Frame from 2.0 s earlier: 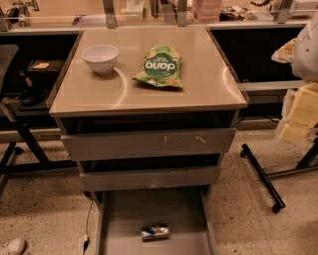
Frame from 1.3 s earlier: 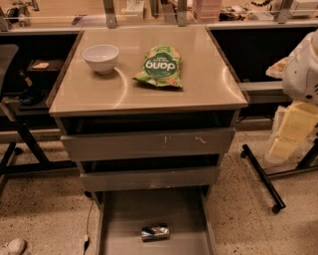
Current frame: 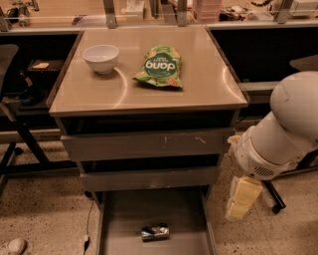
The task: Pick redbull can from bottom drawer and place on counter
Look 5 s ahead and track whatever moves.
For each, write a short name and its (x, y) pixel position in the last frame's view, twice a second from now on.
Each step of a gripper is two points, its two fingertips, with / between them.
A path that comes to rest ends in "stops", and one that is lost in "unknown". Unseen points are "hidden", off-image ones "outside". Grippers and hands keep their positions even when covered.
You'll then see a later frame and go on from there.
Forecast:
robot gripper with yellow fingers: (233, 218)/(229, 140) (217, 239)/(214, 165) (209, 248)/(208, 176) (200, 250)/(201, 184) (192, 252)/(195, 192) (186, 253)/(191, 197) (186, 253)/(191, 197) (177, 253)/(182, 200) (174, 252)/(179, 201) (165, 252)/(172, 203) (160, 252)/(167, 204)

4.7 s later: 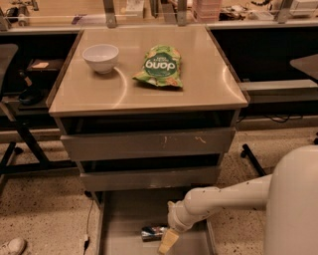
robot gripper with yellow fingers: (162, 253)/(169, 204) (159, 251)/(166, 204) (157, 250)/(164, 204) (155, 249)/(162, 206) (156, 250)/(162, 208) (157, 251)/(163, 210) (156, 252)/(161, 212) (154, 253)/(160, 215) (154, 250)/(157, 219) (154, 243)/(156, 225) (155, 242)/(157, 229)

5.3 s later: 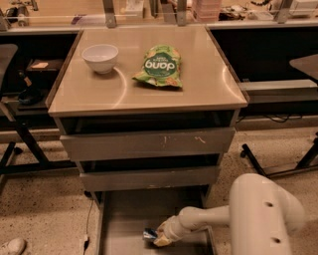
blue and silver Red Bull can: (157, 236) (164, 235) (174, 229) (176, 226) (178, 220) (177, 210) (177, 206) (182, 198) (194, 177) (202, 160) (205, 152)
robot gripper with yellow fingers: (156, 243)/(158, 230) (163, 242)/(167, 228) (173, 237)/(177, 222) (174, 235)/(179, 219) (177, 229)/(182, 212) (177, 220)/(181, 202) (177, 216)/(181, 197) (182, 209)/(187, 189) (193, 189)/(199, 168) (201, 173)/(208, 151) (204, 164)/(211, 142)

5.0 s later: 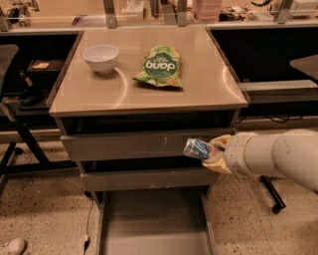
blue and silver Red Bull can: (205, 152) (216, 122) (224, 92) (222, 67) (218, 67) (214, 67) (212, 70) (210, 74) (209, 76) stops
robot gripper with yellow fingers: (204, 164)/(211, 142) (214, 134)/(224, 112) (221, 105)/(230, 83) (219, 77)/(227, 60) (214, 76)/(222, 60) (210, 76)/(217, 61) (208, 79)/(216, 64) (205, 82)/(214, 67) (204, 84)/(213, 69) (204, 84)/(212, 69) (203, 86)/(213, 67)

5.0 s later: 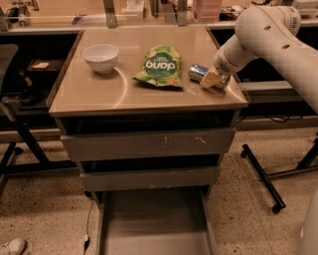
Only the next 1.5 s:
robot gripper with yellow fingers: (203, 86)/(213, 67) (200, 92)/(215, 60) (222, 75)/(237, 41) (256, 47)/(269, 15)

